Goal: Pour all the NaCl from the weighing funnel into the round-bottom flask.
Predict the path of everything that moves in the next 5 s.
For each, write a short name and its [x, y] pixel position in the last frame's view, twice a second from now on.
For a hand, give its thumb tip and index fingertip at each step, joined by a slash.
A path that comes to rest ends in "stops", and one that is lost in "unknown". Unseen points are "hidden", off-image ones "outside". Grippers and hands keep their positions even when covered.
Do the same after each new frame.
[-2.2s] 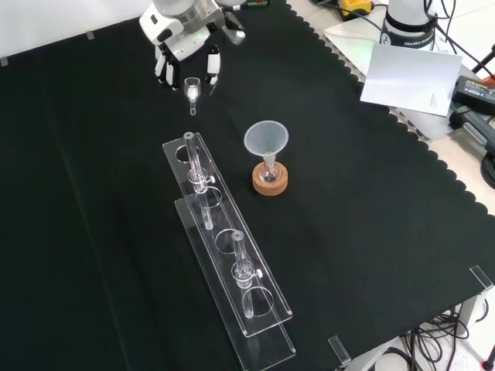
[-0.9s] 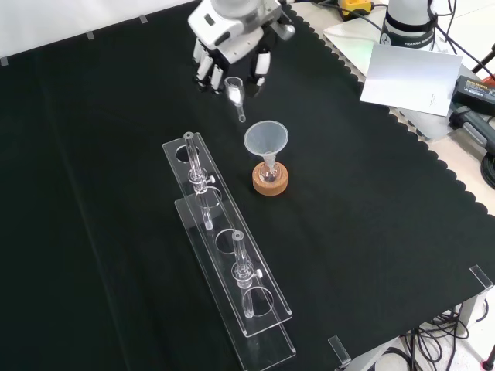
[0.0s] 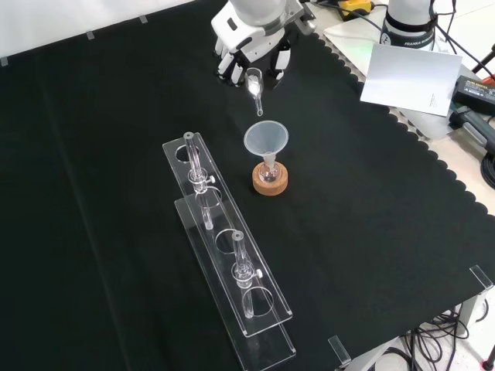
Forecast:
glass weighing funnel: [255, 87] [260, 86] [261, 90] [261, 91] [260, 93] [261, 97] [261, 100] [261, 102] [261, 104] stops
white NaCl powder: [254, 87] [259, 86] [261, 90] [260, 91] [260, 93] [261, 97] [261, 99] [261, 101] [261, 104] [261, 105] [262, 108]
five-fingered robot hand: [271, 87]/[239, 84] [275, 85]/[244, 84] [277, 88]/[246, 89] [276, 89]/[245, 90] [276, 90]/[245, 91] [276, 94]/[246, 95] [276, 96]/[246, 97] [276, 97]/[246, 98] stops

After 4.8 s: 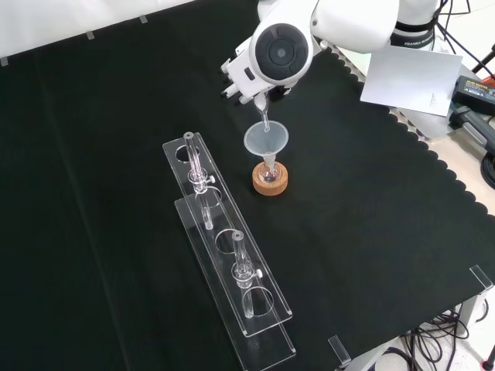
white NaCl powder: [261, 105] [263, 111] [265, 124] [268, 160] [270, 176] stops

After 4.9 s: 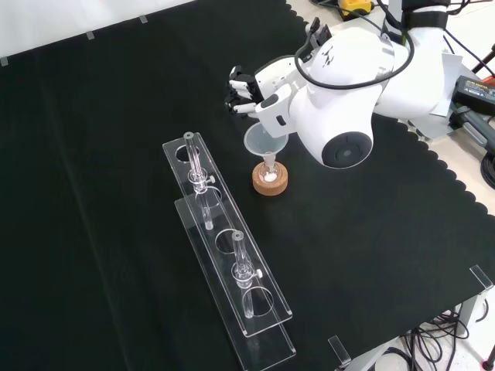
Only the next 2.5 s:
glass weighing funnel: [261, 114] [261, 113] [261, 109] [260, 100] [259, 97] [254, 91]
five-fingered robot hand: [275, 103]/[246, 109] [275, 102]/[246, 108] [275, 99]/[245, 105] [275, 92]/[244, 97] [274, 90]/[242, 93] [270, 87]/[238, 88]

